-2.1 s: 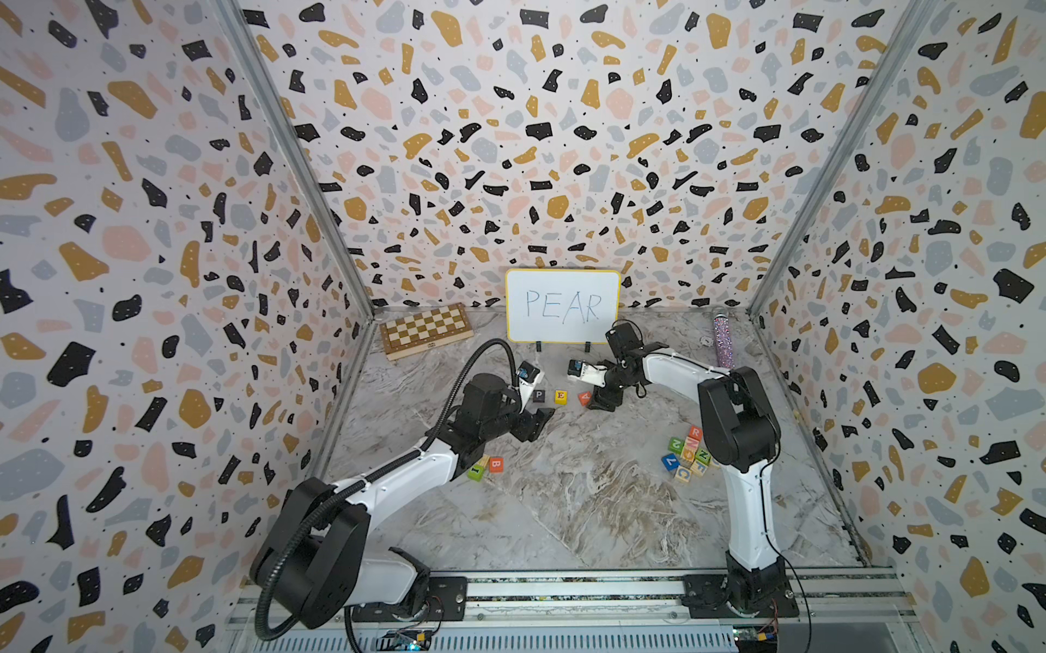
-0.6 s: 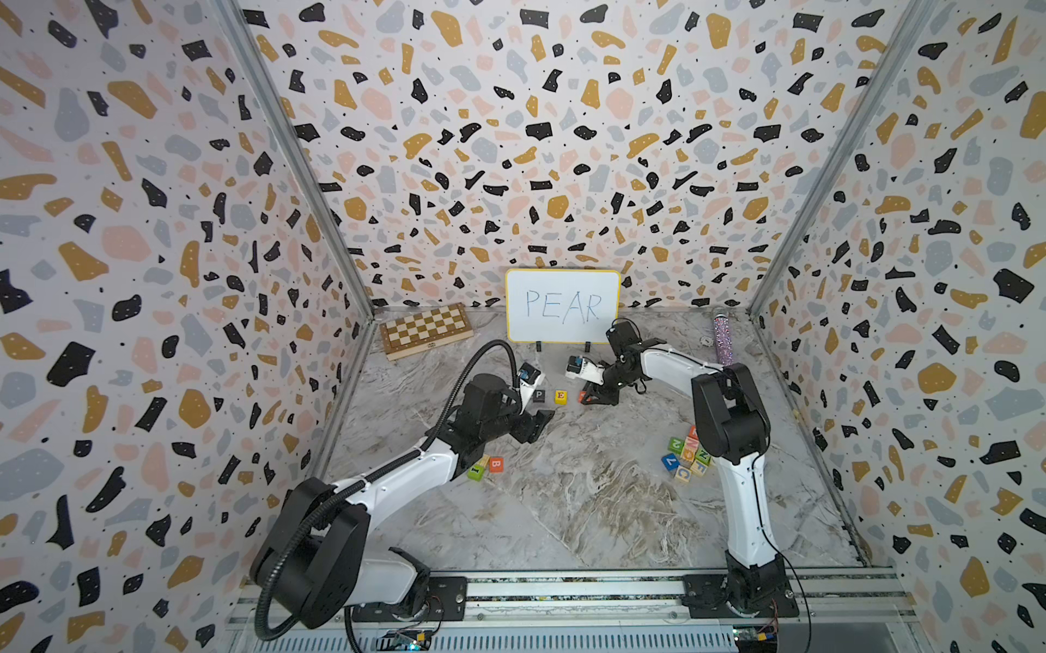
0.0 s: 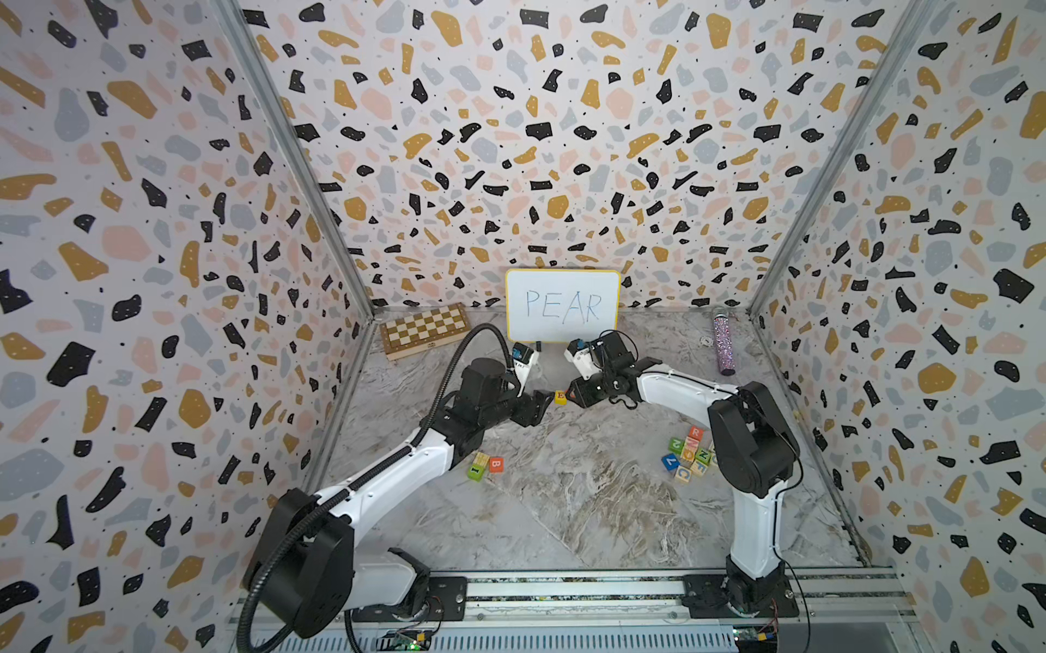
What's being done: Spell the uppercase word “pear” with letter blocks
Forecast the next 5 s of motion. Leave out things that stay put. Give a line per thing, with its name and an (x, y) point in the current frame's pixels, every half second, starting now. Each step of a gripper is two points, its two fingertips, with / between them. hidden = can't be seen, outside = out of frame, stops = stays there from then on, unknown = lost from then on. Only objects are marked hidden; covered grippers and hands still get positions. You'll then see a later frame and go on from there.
left gripper: (541, 392)/(552, 398) (537, 391)/(549, 397) (534, 390)/(546, 395) (533, 390)/(544, 395) (533, 390)/(544, 395) (533, 390)/(544, 395) (533, 390)/(544, 395) (533, 393)/(544, 398) (562, 380)/(574, 385) (610, 401)/(620, 409) (641, 414)/(649, 424)
right gripper: (569, 400)/(575, 389) (574, 400)/(582, 390) (578, 400)/(587, 392) (577, 402)/(587, 393) (577, 402)/(587, 393) (576, 403)/(587, 393) (575, 403)/(587, 393) (575, 391)/(585, 383) (633, 384)/(642, 377) (669, 409)/(679, 403) (689, 428)/(700, 422)

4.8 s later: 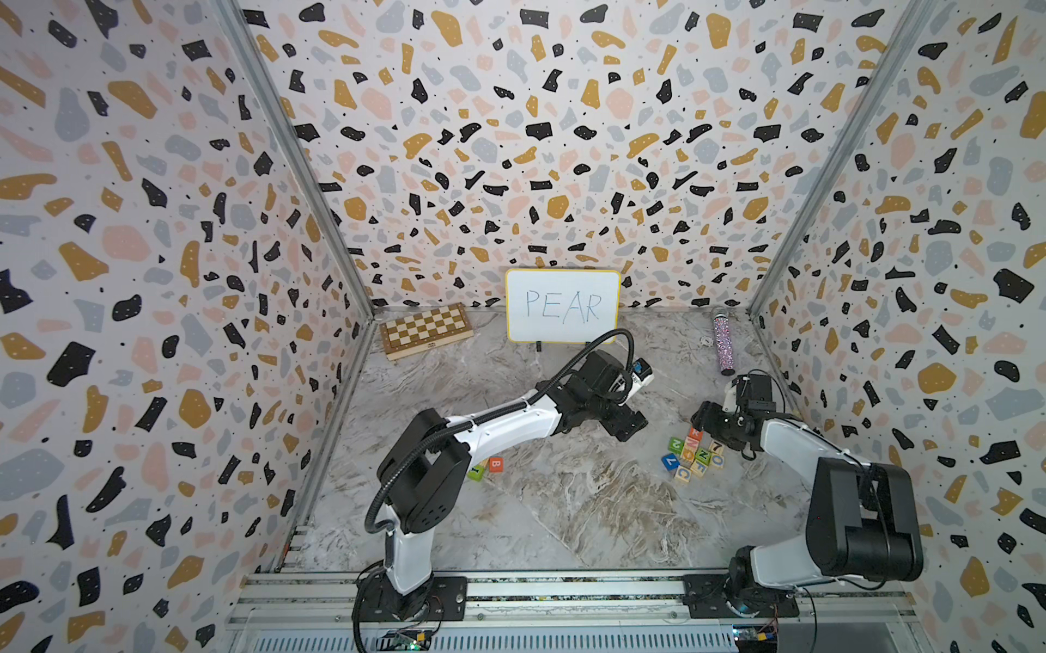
left gripper: (639, 413)/(647, 423) (644, 416)/(652, 426) (645, 424)/(653, 434) (649, 423)/(657, 433) (654, 426)/(662, 437) (658, 426)/(666, 438) (660, 421)/(668, 433) (650, 411)/(660, 423) (607, 396)/(618, 407) (580, 387)/(591, 397) (570, 382)/(582, 392)
right gripper: (691, 424)/(701, 418) (685, 433)/(698, 428) (685, 434)/(698, 429) (685, 434)/(698, 429) (685, 434)/(698, 429) (686, 431)/(699, 426) (685, 426)/(698, 421) (675, 418)/(688, 413) (642, 406)/(655, 401) (611, 402)/(624, 397) (603, 398)/(617, 393)

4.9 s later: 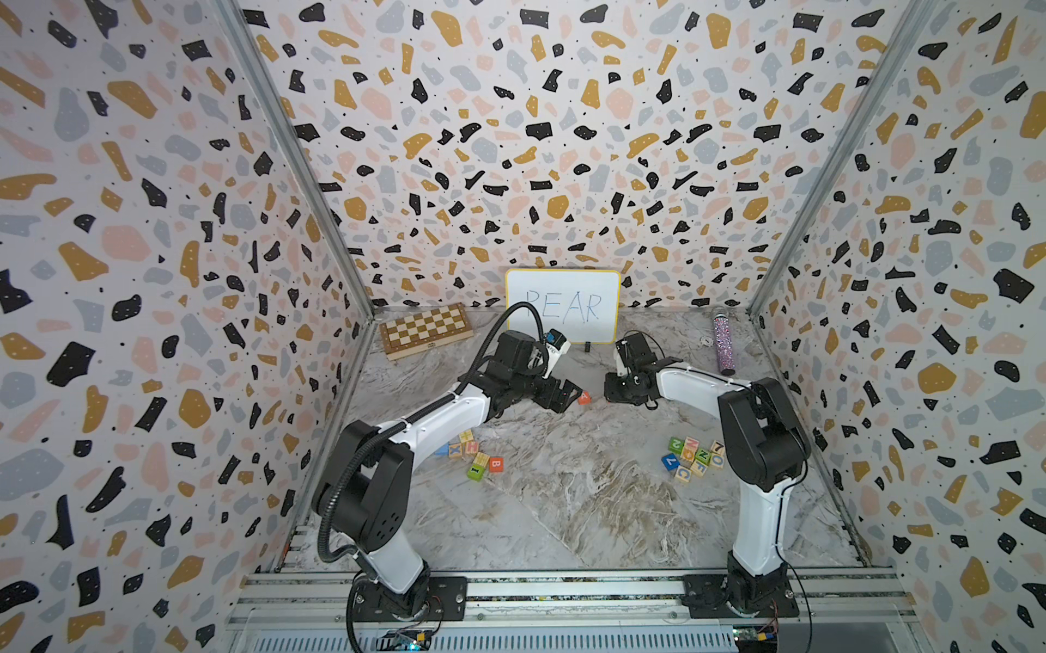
left gripper: (570, 382)/(582, 392) (570, 382)/(582, 392) (570, 382)/(582, 392) (569, 376)/(582, 386) (563, 376)/(576, 385) (557, 379)/(569, 386) (556, 382)/(567, 389) (539, 384)/(554, 389) (482, 398)/(507, 402) (438, 404)/(464, 408) (433, 409)/(457, 412)
right gripper: (605, 398)/(618, 393) (599, 397)/(612, 392) (595, 388)/(610, 383) (611, 384)/(624, 378) (613, 390)/(625, 381) (620, 402)/(635, 396) (651, 400)/(673, 403) (670, 404)/(696, 406) (692, 407)/(719, 409) stops

